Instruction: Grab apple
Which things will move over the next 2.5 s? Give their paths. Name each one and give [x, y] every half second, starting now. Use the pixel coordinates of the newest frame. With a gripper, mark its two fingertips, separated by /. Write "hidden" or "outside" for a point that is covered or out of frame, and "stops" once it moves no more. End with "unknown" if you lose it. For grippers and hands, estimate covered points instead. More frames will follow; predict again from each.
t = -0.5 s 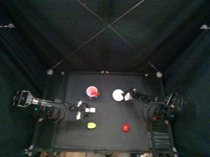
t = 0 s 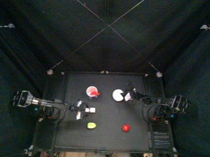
right gripper: [122, 95]/[121, 93] [125, 114]/[125, 108] [129, 127]/[126, 122] [128, 129]/[125, 123] [128, 131]/[124, 124] [128, 132]/[123, 124]

